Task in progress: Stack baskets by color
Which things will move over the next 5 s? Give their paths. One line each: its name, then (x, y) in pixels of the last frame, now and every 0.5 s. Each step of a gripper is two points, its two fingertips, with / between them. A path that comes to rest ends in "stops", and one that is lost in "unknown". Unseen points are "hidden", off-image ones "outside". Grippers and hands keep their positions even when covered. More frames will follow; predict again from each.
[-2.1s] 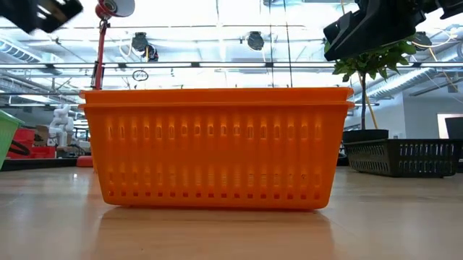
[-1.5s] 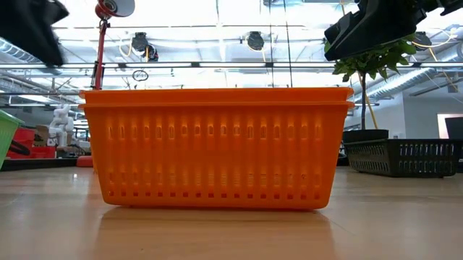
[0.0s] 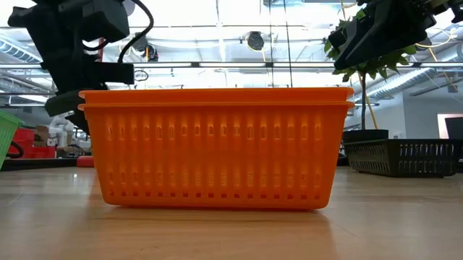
orange plastic basket: hidden (133, 111) (154, 33) (180, 2) (202, 0) (222, 6) (223, 42) (206, 86) (207, 102) (208, 119) (208, 129)
robot's left gripper: (111, 146)/(110, 146) (99, 107)/(99, 107) (113, 11)/(113, 11) outside outside outside outside (138, 57)/(133, 56) (145, 45)/(125, 35) outside (184, 1)/outside
robot's right gripper: (346, 62)/(337, 66) (345, 62)/(336, 66) (345, 62)/(337, 67) (346, 74)/(340, 78) (359, 82)/(352, 86) (369, 81)/(362, 85) (368, 82)/(361, 86) (369, 84)/(362, 87) (377, 99)/(371, 101) (407, 123)/(398, 122) (429, 154)/(420, 150)

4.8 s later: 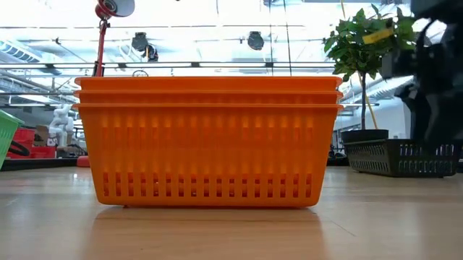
black plastic basket: (404, 157) (407, 157) (374, 120) (315, 59) (288, 36) (269, 24) (250, 12) hidden hidden hidden hidden
robot's left gripper: outside (181, 9)/(173, 6) (158, 40)/(152, 38) (137, 69)/(132, 66) (135, 77)/(129, 74) (134, 77)/(129, 74) (132, 79)/(125, 75) (118, 82)/(107, 76) (103, 78)/(88, 70) (98, 77)/(81, 68) (98, 77)/(81, 68)
robot's right gripper: (424, 147)/(414, 143) (427, 153)/(427, 153) (400, 122)/(399, 122) (344, 57)/(344, 57) (319, 15)/(319, 15) outside (283, 12)/(283, 12) (271, 44)/(271, 44) (268, 85)/(268, 85) (266, 113)/(266, 113) (267, 131)/(265, 130)

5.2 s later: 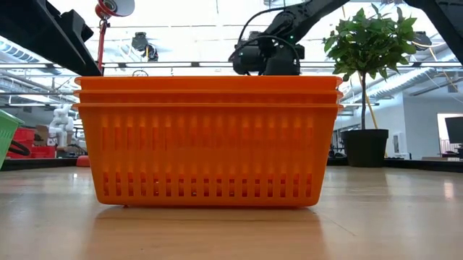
robot's left gripper: (98, 77)/(81, 68) (98, 77)/(81, 68) (99, 76)/(82, 68) (103, 74)/(87, 67) (108, 75)/(94, 69) (108, 75)/(94, 69) (108, 75)/(93, 69) (66, 57)/(29, 41) outside outside outside
robot's right gripper: (265, 135)/(261, 134) (265, 141)/(255, 138) (265, 127)/(252, 122) (266, 104)/(253, 103) (251, 128)/(246, 126) (250, 138)/(250, 138) (258, 143)/(258, 143) (270, 96)/(270, 96) (295, 45)/(295, 45) (327, 71)/(327, 72) (325, 69)/(325, 69)

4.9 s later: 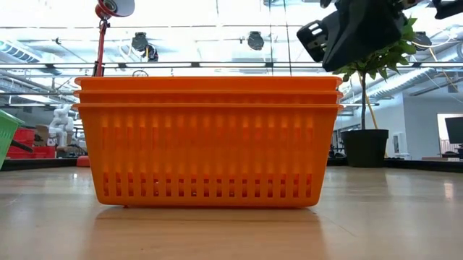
green plastic basket: (0, 139) (0, 139) (0, 137) (9, 83) (40, 37) (82, 20) (124, 3) (133, 4) (142, 6) (179, 22) (203, 44)
robot's left gripper: outside outside outside outside (32, 25)/(31, 24) (99, 1)/(98, 1) (124, 2)/(124, 2) (141, 8)/(140, 7) (145, 4)/(145, 4) (163, 32)/(162, 31) (198, 38)/(198, 37)
robot's right gripper: (326, 70)/(325, 70) (324, 68)/(324, 68) (330, 74)/(329, 74) (333, 77)/(332, 78) (344, 74)/(343, 75) (303, 80)/(303, 80) (300, 145)/(300, 145) (279, 140)/(279, 140) (274, 133)/(274, 133) (280, 123)/(280, 123) (314, 101)/(314, 101)

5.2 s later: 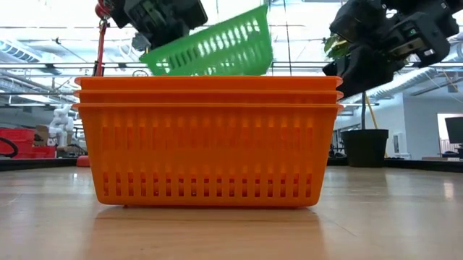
robot's left gripper: (201, 66)/(200, 65) (200, 97)/(199, 96) (203, 112)/(201, 109) (197, 81)/(194, 76) (144, 109)/(144, 109) (147, 125)/(147, 125) (160, 122)/(160, 122) (165, 65)/(164, 65) (154, 35)/(153, 35) (133, 52)/(133, 52) (112, 54)/(112, 53)
robot's right gripper: (325, 100)/(325, 100) (327, 100)/(327, 100) (329, 99)/(329, 99) (331, 101)/(331, 101) (330, 98)/(330, 98) (328, 97)/(328, 97) (328, 97)/(328, 97) (331, 71)/(331, 71) (338, 22)/(338, 22) (345, 51)/(345, 51) (366, 65)/(366, 65)

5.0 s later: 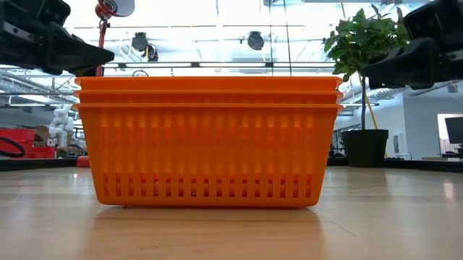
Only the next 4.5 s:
robot's left gripper: (112, 54)/(112, 53) (105, 50)/(105, 50) (100, 44)/(99, 44) (101, 41)/(100, 40) (101, 45)/(101, 45) (93, 42)/(93, 42) (96, 52)/(96, 52) (98, 54)/(98, 54) stops
robot's right gripper: (366, 65)/(366, 65) (376, 59)/(376, 59) (389, 42)/(389, 42) (385, 46)/(385, 46) (367, 63)/(367, 63) stops

